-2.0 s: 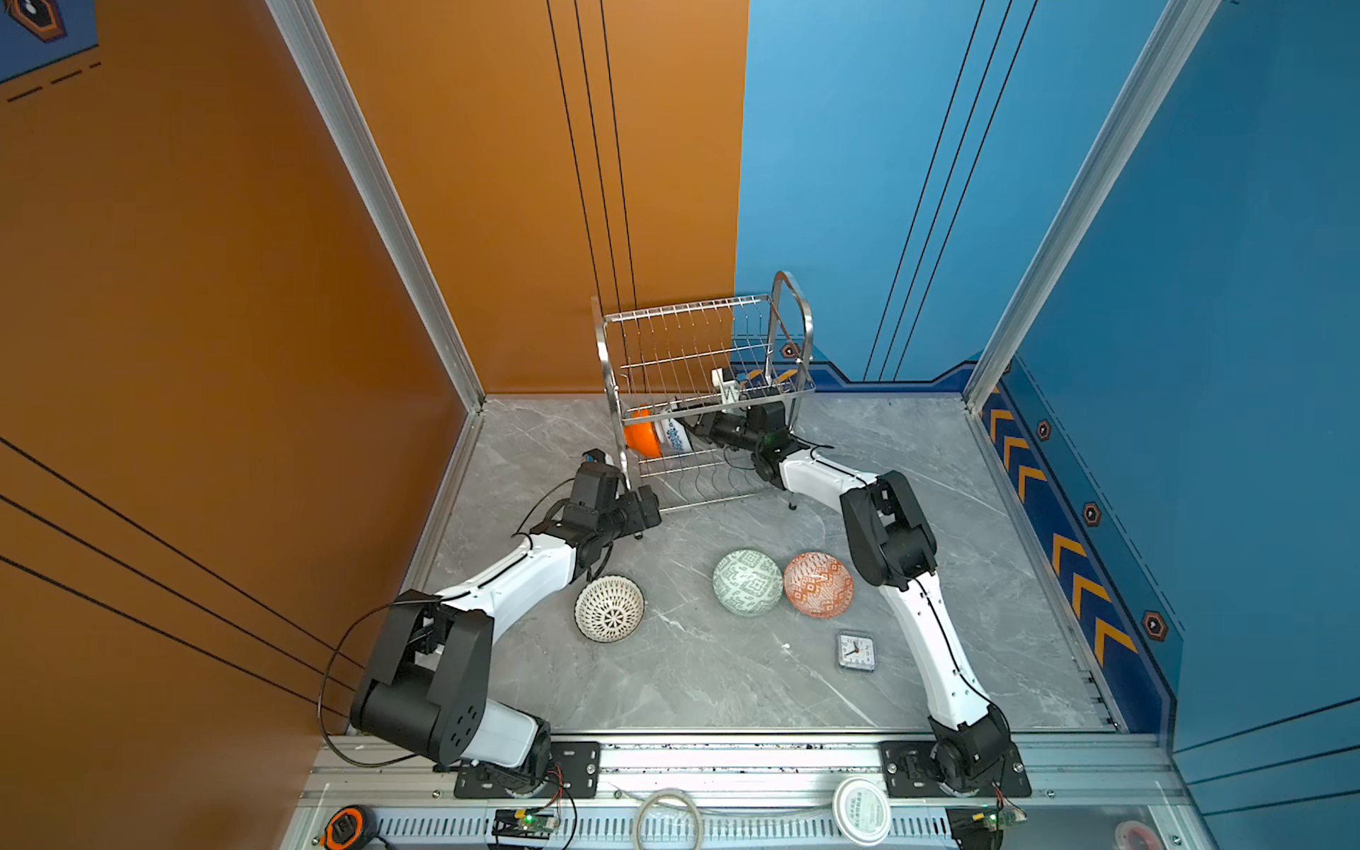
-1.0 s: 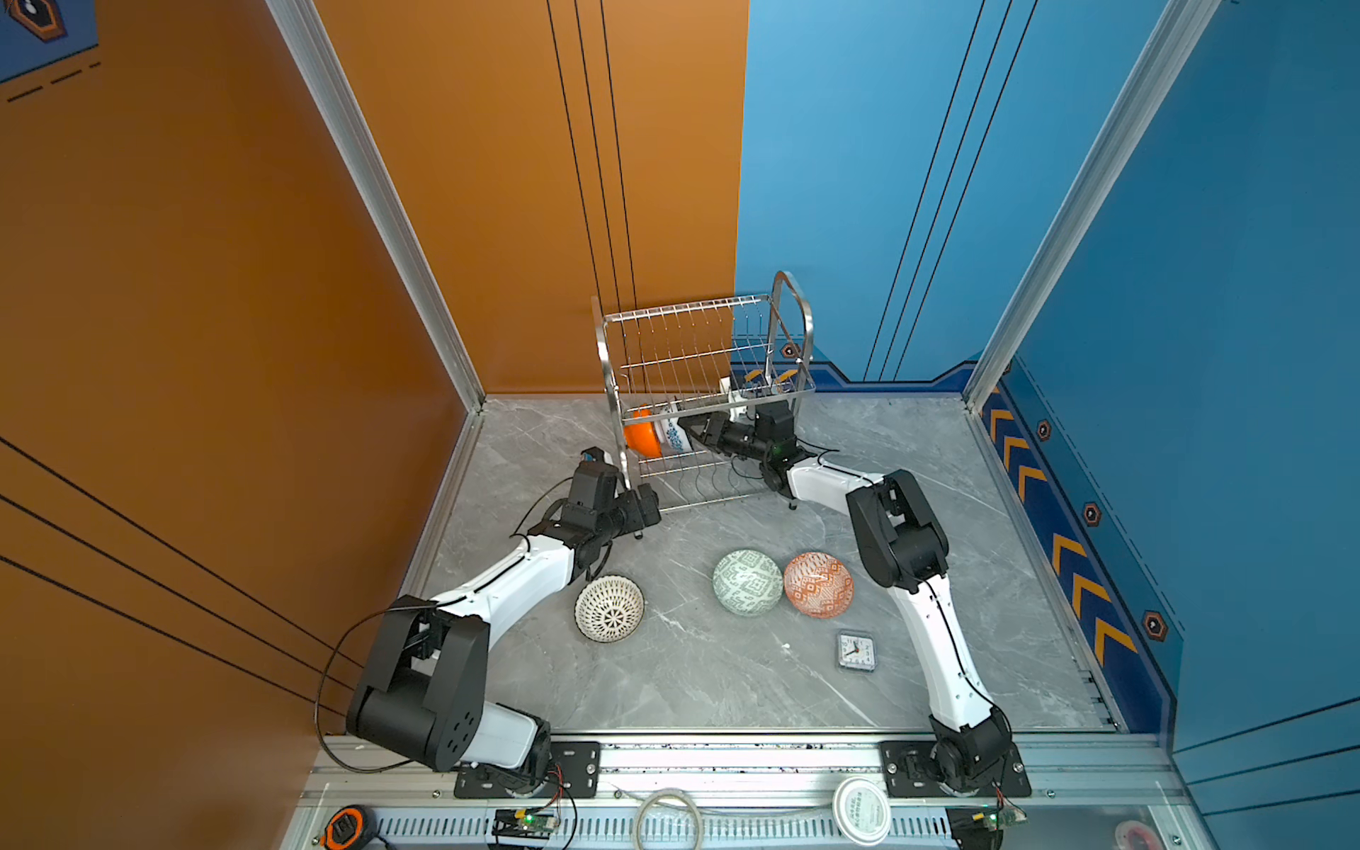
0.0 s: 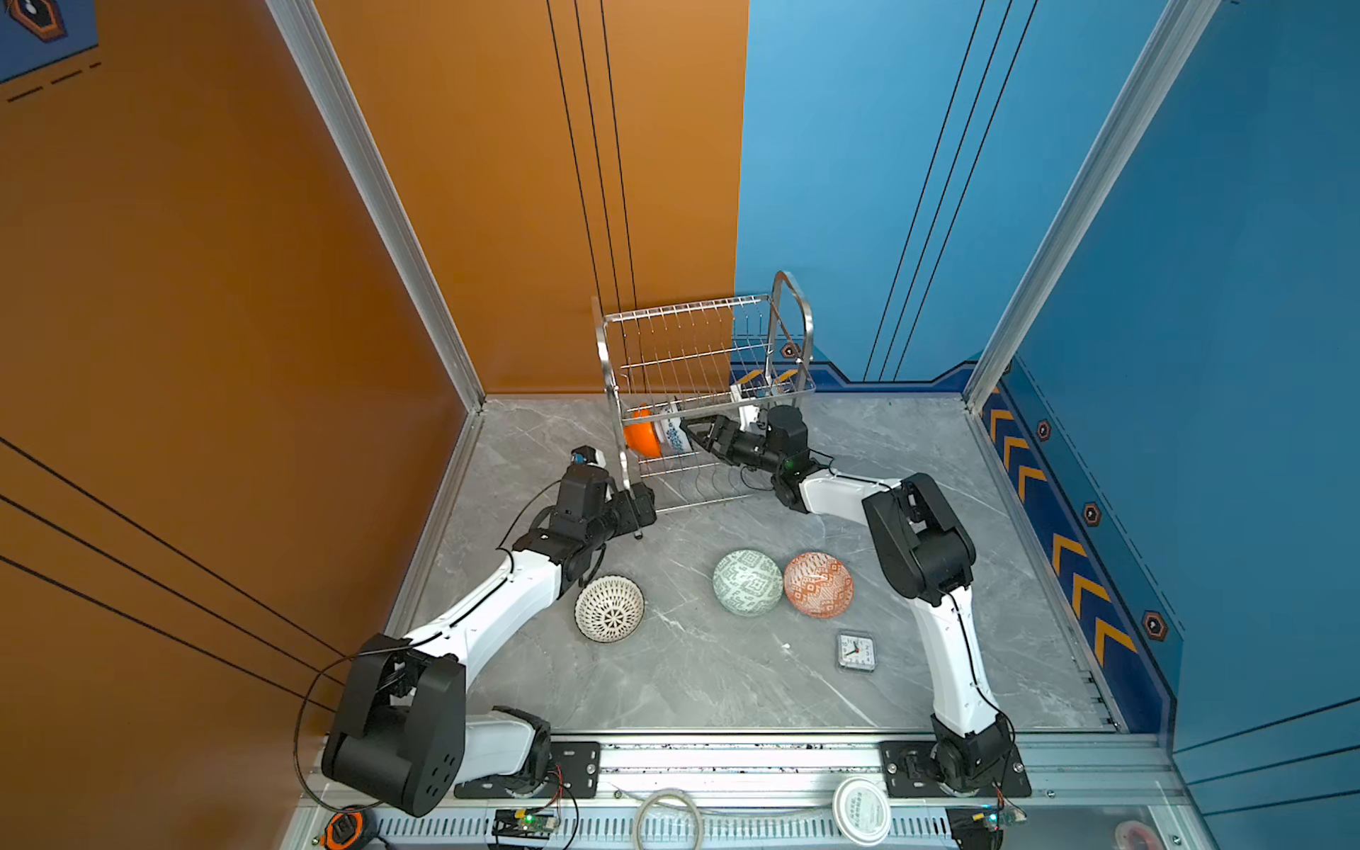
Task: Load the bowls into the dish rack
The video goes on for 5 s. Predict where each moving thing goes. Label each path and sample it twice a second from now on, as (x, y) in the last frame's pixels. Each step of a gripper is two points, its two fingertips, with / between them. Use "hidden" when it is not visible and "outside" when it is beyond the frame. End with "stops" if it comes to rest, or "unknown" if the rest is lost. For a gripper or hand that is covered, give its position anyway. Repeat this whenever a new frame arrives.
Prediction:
robot's left gripper: (607, 504)/(651, 491) (603, 509)/(648, 495) (603, 513)/(648, 500) (605, 519)/(650, 507) (601, 529)/(647, 517) (597, 535)/(644, 524) (614, 541)/(661, 533) (632, 551)/(680, 549) stops
robot's right gripper: (682, 424)/(697, 435) (686, 433)/(703, 444) (690, 447)/(707, 457) (700, 461)/(717, 469) (702, 472)/(726, 475) (753, 488)/(798, 492) (819, 514)/(873, 519) (807, 566)/(858, 561) (778, 589)/(818, 577) (755, 571)/(783, 557) (759, 568)/(774, 560)

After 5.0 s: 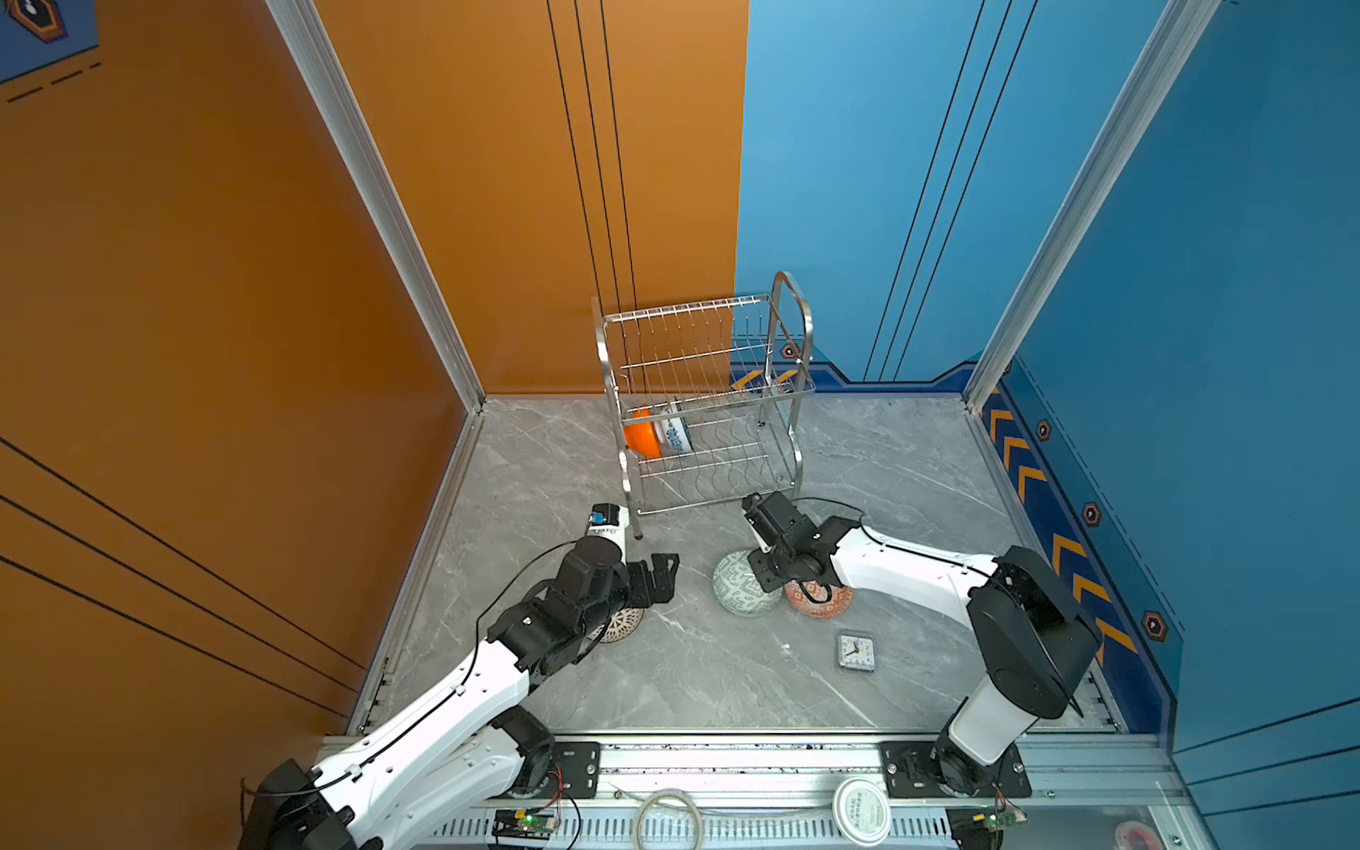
green patterned bowl: (748, 582) (725, 576) (698, 568) (690, 564) (688, 563) (688, 563) (688, 563) hidden hidden hidden hidden
robot's left gripper: (630, 559)/(678, 558) (632, 566)/(679, 566) (616, 567)/(663, 564) (610, 570)/(656, 564) (609, 570)/(655, 563) (606, 569)/(649, 559) (597, 570)/(634, 553) stops
robot's right gripper: (759, 568)/(774, 560) (748, 558)/(750, 557) (719, 553)/(721, 552) (713, 555)/(719, 553) (709, 554)/(726, 547) (696, 552)/(738, 532) (676, 581)/(715, 547) (676, 603)/(700, 574) (670, 599)/(688, 578) (673, 600)/(685, 585) (676, 597)/(681, 590)

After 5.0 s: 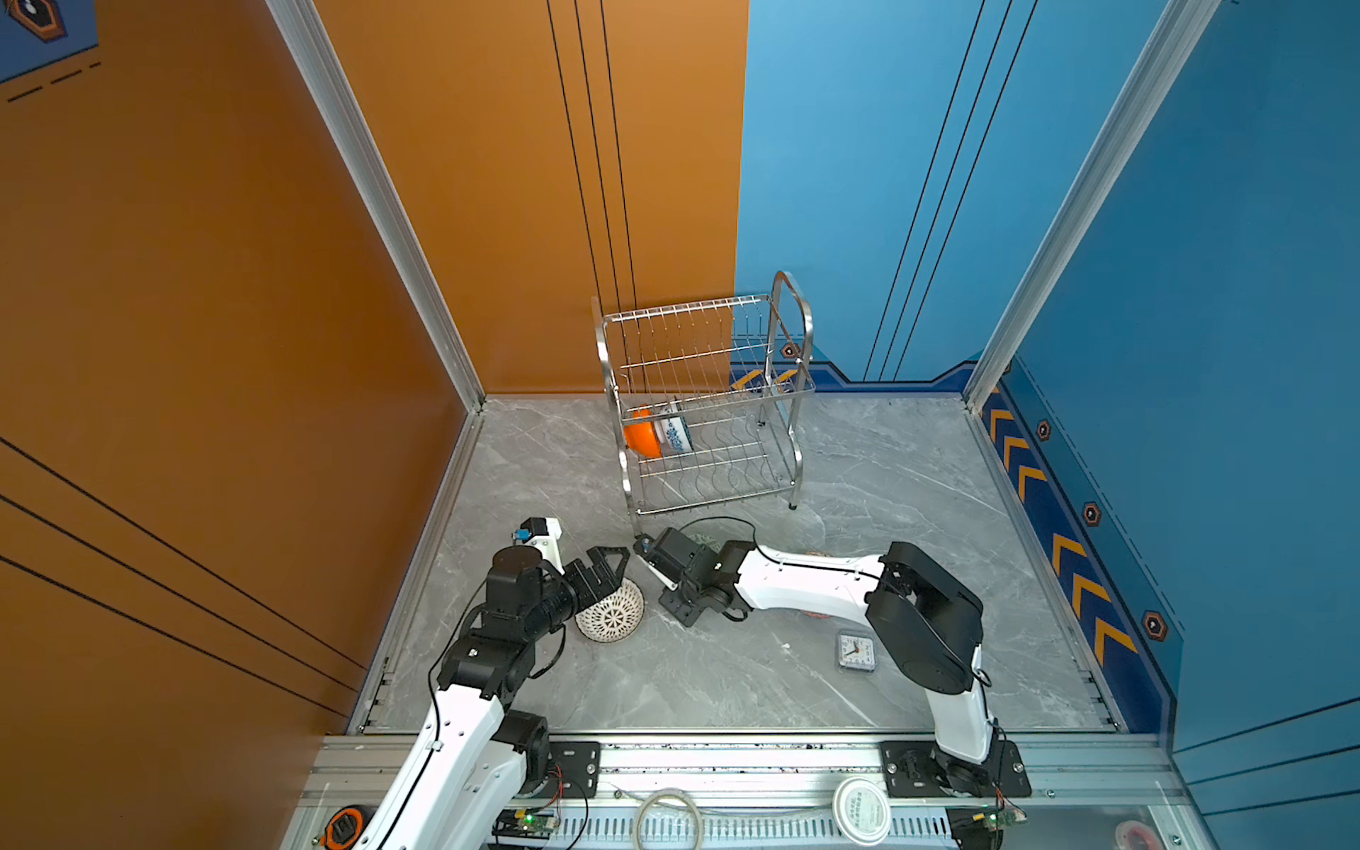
green patterned bowl: hidden hidden hidden (694, 483) (681, 476) (676, 473) (671, 471) (663, 470) (655, 471) stops
robot's left gripper: (592, 572)/(627, 553) (592, 572)/(627, 553) (593, 573)/(628, 554) (597, 559)/(631, 539) (601, 545)/(635, 525) stops
robot's right gripper: (676, 597)/(681, 590) (679, 585)/(682, 582) (685, 539)/(687, 537) (678, 484)/(680, 483) (669, 468)/(670, 468) (670, 461)/(671, 461) (663, 461)/(663, 461) (656, 461)/(657, 462) stops

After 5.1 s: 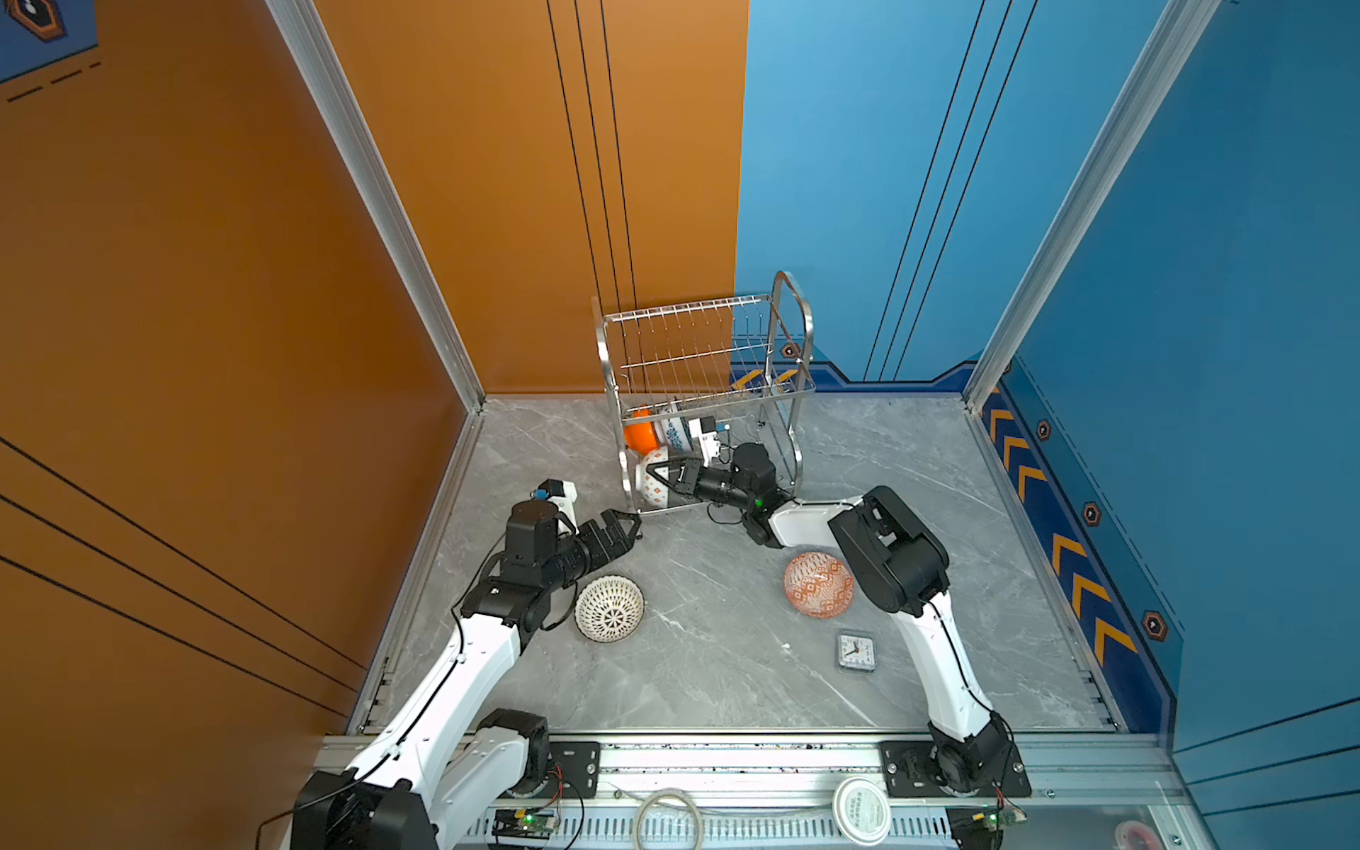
white lattice-patterned bowl: (610, 608) (610, 608) (610, 608) (610, 608) (610, 608) (610, 608) (610, 608) (610, 608) (620, 605) (649, 590) (681, 570)
robot's left gripper: (603, 538)/(639, 519) (605, 538)/(640, 519) (605, 538)/(640, 519) (604, 538)/(640, 519) (607, 538)/(643, 520) (581, 553)/(620, 531) (561, 613)/(599, 580) (568, 635)/(594, 610) (590, 621)/(599, 615) (619, 600)/(621, 600) (658, 567)/(664, 565)
robot's right gripper: (650, 468)/(651, 469) (644, 474)/(645, 475) (643, 482)/(649, 482) (648, 484)/(659, 485) (656, 485)/(675, 486) (664, 492)/(697, 485) (685, 523)/(722, 504) (695, 517)/(733, 496) (696, 519)/(734, 498) (707, 512)/(747, 493) (718, 508)/(760, 491)

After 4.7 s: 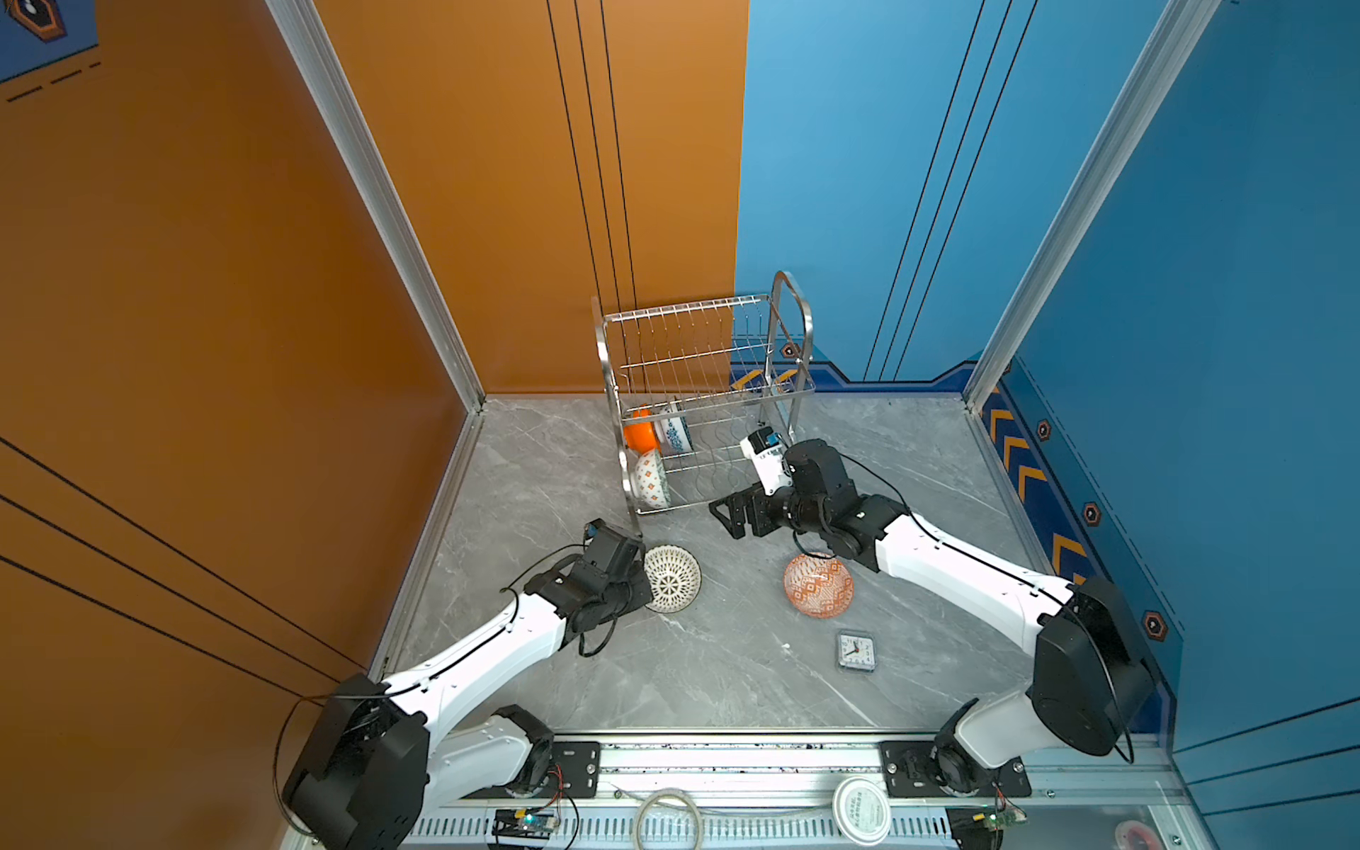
white lattice-patterned bowl: (667, 578) (693, 563) (691, 563) hidden hidden hidden (711, 503) (708, 473) (697, 470) (691, 470) (682, 470)
robot's left gripper: (639, 585)/(641, 584) (662, 560)/(670, 557) (619, 553)/(656, 535) (574, 569)/(606, 538) (573, 569)/(602, 536) (573, 570)/(601, 538) (580, 566)/(608, 535) (601, 551)/(632, 526) stops
robot's right gripper: (712, 507)/(753, 490) (720, 509)/(763, 492) (700, 558)/(742, 524) (666, 598)/(688, 565) (669, 595)/(678, 581) (675, 587)/(677, 584) (701, 509)/(703, 507) (698, 472)/(700, 472) (694, 463)/(695, 464) (691, 456)/(692, 456) (685, 458)/(685, 459)

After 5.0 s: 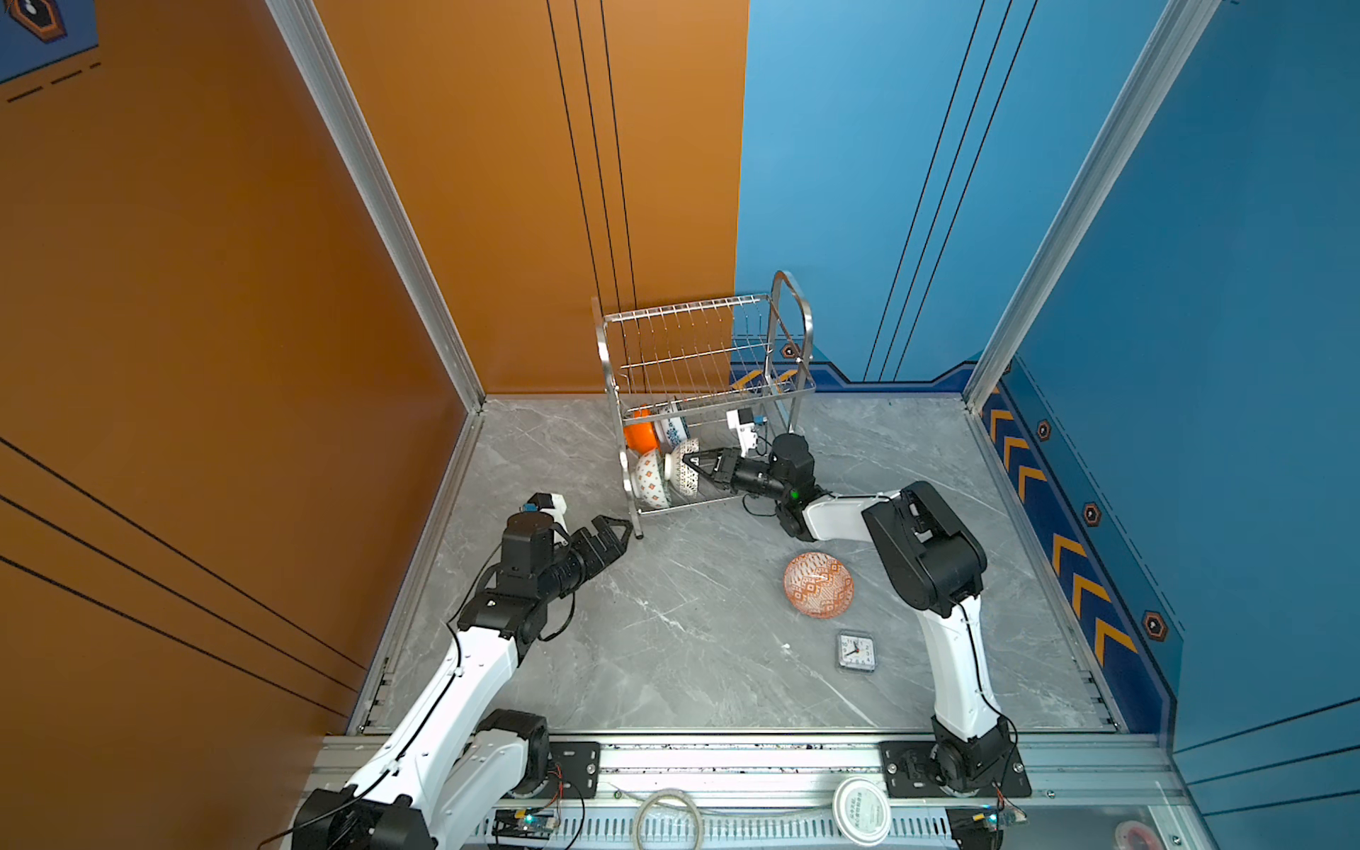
robot's left gripper: (597, 549)/(630, 524) (597, 548)/(630, 524) (596, 548)/(629, 524) (596, 548)/(629, 524) (596, 547)/(628, 523) (597, 546)/(630, 523) (600, 549)/(634, 527) (653, 566)/(692, 555) (693, 572)/(732, 568) (681, 566)/(719, 559) (646, 557)/(682, 544)
robot's right gripper: (685, 458)/(685, 459) (680, 462)/(681, 463) (684, 464)/(685, 464) (687, 469)/(688, 469) (683, 477)/(687, 478) (687, 481)/(695, 483) (695, 487)/(716, 489) (742, 522)/(787, 512) (782, 602)/(815, 589) (790, 613)/(806, 604) (765, 587)/(768, 586)

